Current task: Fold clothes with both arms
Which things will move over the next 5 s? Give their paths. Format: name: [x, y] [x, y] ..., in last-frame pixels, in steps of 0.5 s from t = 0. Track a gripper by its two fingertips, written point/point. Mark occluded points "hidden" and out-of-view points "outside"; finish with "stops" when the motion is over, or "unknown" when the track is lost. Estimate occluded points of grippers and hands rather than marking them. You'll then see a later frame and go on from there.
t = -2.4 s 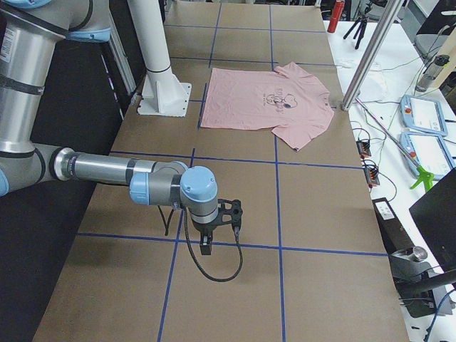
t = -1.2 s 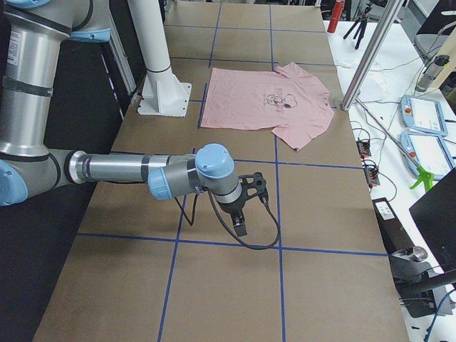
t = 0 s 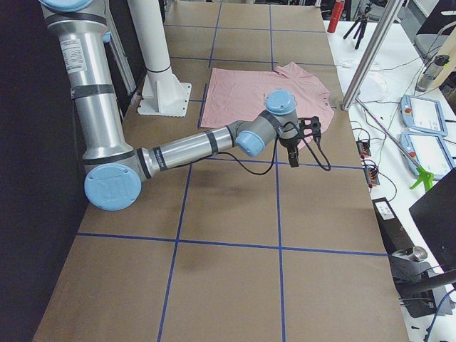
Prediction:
robot's right gripper: [293, 147]/[295, 168] [297, 134]/[296, 149] [301, 139]/[300, 151] [297, 143]/[297, 153] [297, 144]/[297, 153] [297, 144]/[297, 152] [297, 146]/[297, 152] [298, 143]/[298, 143] [294, 118]/[294, 118] [292, 110]/[292, 110] [294, 109]/[293, 111]

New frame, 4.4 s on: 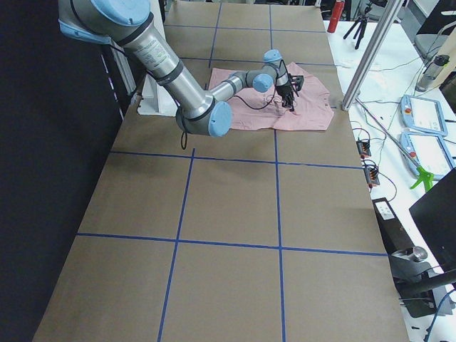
robot's left gripper: outside outside outside/[278, 1] [286, 18]/[282, 23] [291, 41]/[290, 45] [292, 60]/[292, 64] [292, 63]/[291, 67] [292, 64]/[292, 68] [293, 66]/[293, 66] [298, 65]/[298, 65] [297, 76]/[297, 76]
robot's right gripper: [292, 111]/[292, 111] [293, 110]/[293, 110] [298, 102]/[296, 111] [301, 108]/[302, 121] [295, 128]/[301, 144] [293, 131]/[299, 147] stops

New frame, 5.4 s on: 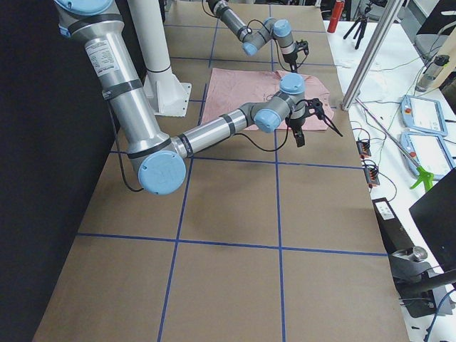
robot's left gripper: [296, 75]/[296, 79] [283, 62]/[281, 70] [260, 59]/[257, 65] [236, 59]/[234, 65] [220, 66]/[219, 71] [215, 70]/[215, 73] stops
robot's right gripper: [293, 127]/[299, 144] [275, 109]/[277, 125] [232, 95]/[229, 109] [208, 96]/[204, 110] [206, 100]/[203, 114] [206, 100]/[203, 114] [206, 100]/[203, 113] [206, 100]/[203, 113] [206, 100]/[203, 113] [207, 103]/[203, 117] [207, 115]/[203, 125]

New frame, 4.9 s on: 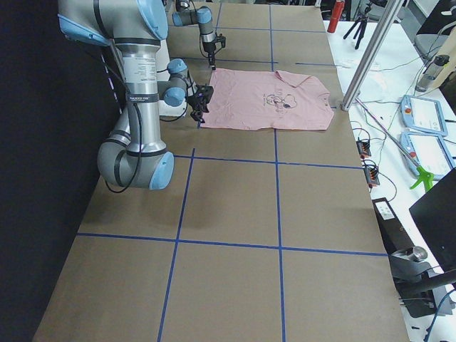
pink T-shirt: [266, 100] [266, 100] [266, 100] [266, 100] [266, 100] [266, 100] [255, 96] [242, 90] [247, 92] [253, 96] [258, 97]
robot's left gripper: [215, 72]/[215, 72] [215, 72]/[215, 72] [215, 72]/[215, 72] [215, 72]/[215, 72] [215, 72]/[215, 72] [214, 72]/[214, 72] [212, 65]/[212, 65] [198, 33]/[198, 33] [203, 33]/[203, 33] [238, 42]/[238, 42] [265, 52]/[265, 52]
robot's right gripper: [207, 114]/[204, 123] [206, 120]/[203, 128] [205, 121]/[202, 128] [204, 123]/[202, 129] [204, 124]/[202, 129] [203, 125]/[203, 126] [203, 112]/[203, 112] [192, 88]/[192, 89] [198, 84]/[198, 85] [238, 90]/[238, 90] [265, 105]/[265, 105]

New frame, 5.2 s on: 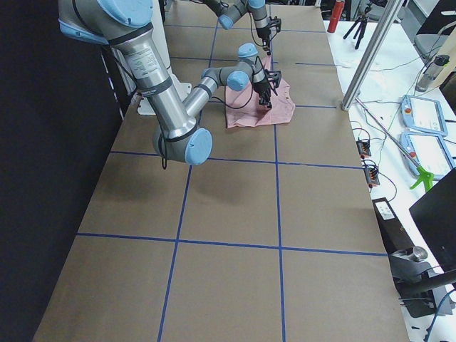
robot's left gripper: [269, 57]/[269, 57] [274, 65]/[274, 65] [274, 65]/[274, 65] [273, 66]/[273, 66] [274, 66]/[274, 66] [272, 59]/[271, 65] [257, 53]/[255, 60] [239, 65]/[239, 69] [234, 69]/[234, 73] [233, 71]/[233, 74] [231, 72]/[231, 72]
robot's right gripper: [270, 108]/[270, 109] [276, 120]/[276, 120] [279, 123]/[279, 123] [283, 124]/[283, 124] [284, 126]/[284, 126] [281, 121]/[280, 127] [270, 115]/[270, 129] stops

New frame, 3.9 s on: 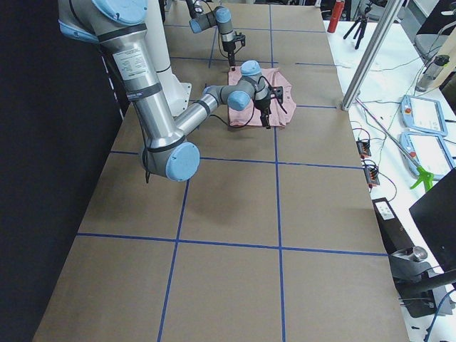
pink T-shirt: [261, 97] [261, 96] [260, 95] [260, 93] [268, 89] [276, 85] [284, 81] stops
robot's left gripper: [234, 69]/[234, 73] [233, 70]/[233, 74] [231, 72]/[231, 73] [249, 62]/[249, 63] [287, 58]/[287, 58] [302, 54]/[301, 54] [303, 48]/[299, 55] stops
robot's right gripper: [269, 115]/[269, 128] [269, 116]/[269, 129] [269, 116]/[268, 129] [269, 117]/[268, 130] [270, 117]/[269, 130] [270, 116]/[269, 130] [273, 105]/[270, 117] [274, 94]/[271, 103] [273, 97]/[271, 104] stops

